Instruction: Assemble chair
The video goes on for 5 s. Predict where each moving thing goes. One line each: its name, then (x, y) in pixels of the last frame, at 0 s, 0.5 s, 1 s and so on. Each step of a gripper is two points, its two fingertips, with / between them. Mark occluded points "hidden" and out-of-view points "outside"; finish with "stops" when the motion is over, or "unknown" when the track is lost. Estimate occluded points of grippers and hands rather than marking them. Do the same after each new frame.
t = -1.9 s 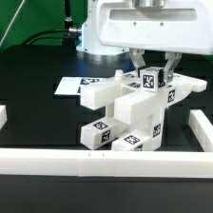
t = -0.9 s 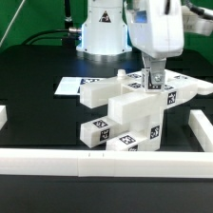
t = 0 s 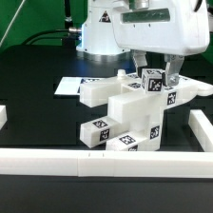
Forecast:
white chair assembly: (139, 108) (139, 108) (139, 108) (139, 108) (139, 108) (144, 108) (147, 109) (148, 109) stops
white tagged cube nut: (154, 81) (154, 81) (154, 81) (153, 81) (152, 81) (156, 82) (158, 82) (159, 83) stops
gripper: (145, 78)/(168, 84) (135, 79)/(175, 83) (131, 81)/(175, 82) (137, 82)/(168, 83) (143, 82)/(162, 83) (151, 82)/(167, 85) (156, 83)/(165, 86) (160, 84)/(162, 87) (155, 82)/(168, 89) (145, 78)/(178, 84) (139, 78)/(181, 81)

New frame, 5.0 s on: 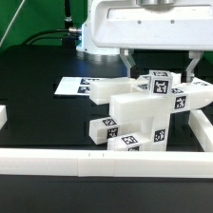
white chair assembly: (149, 110) (149, 110) (148, 110) (148, 110) (150, 110) (151, 110) (156, 109) stops
gripper: (139, 78)/(181, 81) (136, 79)/(180, 81) (147, 80)/(167, 81) (148, 80)/(167, 82) (150, 79)/(167, 82) (155, 79)/(167, 83) (161, 80)/(166, 84) (163, 74)/(177, 80) (159, 68)/(196, 71) (157, 69)/(202, 70) (148, 63)/(190, 61)

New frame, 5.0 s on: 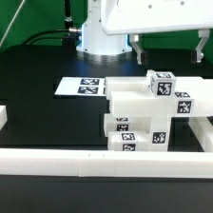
gripper: (148, 63)/(190, 61) (161, 55)/(200, 52) (162, 57)/(200, 55) (154, 60)/(190, 57) (156, 62)/(190, 59) (154, 65)/(187, 62) (154, 71)/(187, 69) (151, 83)/(183, 82) (149, 87)/(181, 87) (148, 98)/(179, 99) (147, 101)/(177, 102)

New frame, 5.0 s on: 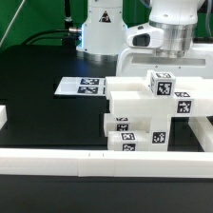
white tagged cube nut: hidden hidden hidden (159, 64) (163, 59) (156, 47) (151, 52) (153, 57) (155, 62) stops
gripper: (147, 101)/(177, 102) (151, 102)/(169, 103) (153, 99)/(167, 100) (152, 67)/(167, 67) (155, 63)/(171, 63) (148, 52)/(166, 51) (145, 57)/(162, 56) (148, 59)/(164, 59) (148, 66)/(164, 65) stops

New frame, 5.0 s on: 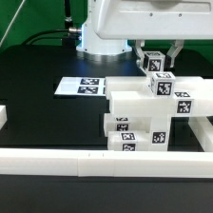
white tagged cube nut: (163, 85) (164, 85) (165, 85) (166, 85) (164, 85) (160, 85) (157, 85) stops
white tagged cube nut: (154, 63) (153, 66) (153, 67) (154, 67) (155, 67) (159, 68) (162, 68) stops
gripper: (147, 67)/(163, 66) (146, 72)/(162, 72) (146, 72)/(162, 72) (146, 72)/(162, 72) (146, 71)/(164, 73) (148, 71)/(165, 73) (151, 71)/(166, 74) (146, 67)/(181, 73) (147, 67)/(188, 68) (145, 66)/(184, 64) (148, 68)/(181, 63)

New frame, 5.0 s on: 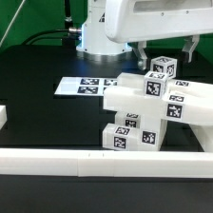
white tagged cube nut: (156, 85) (156, 85) (155, 85) (153, 85) (152, 85) (146, 84) (144, 82) stops
white tagged cube nut: (163, 68) (164, 68) (166, 69) (167, 69) (168, 70) (170, 70) (173, 70) stops
gripper: (148, 68)/(181, 63) (156, 67)/(169, 65) (156, 68)/(170, 66) (158, 67)/(175, 67) (159, 67)/(177, 68) (163, 67)/(180, 68) (168, 67)/(179, 69) (160, 66)/(189, 70) (157, 69)/(198, 69) (154, 70)/(196, 68) (160, 71)/(191, 69)

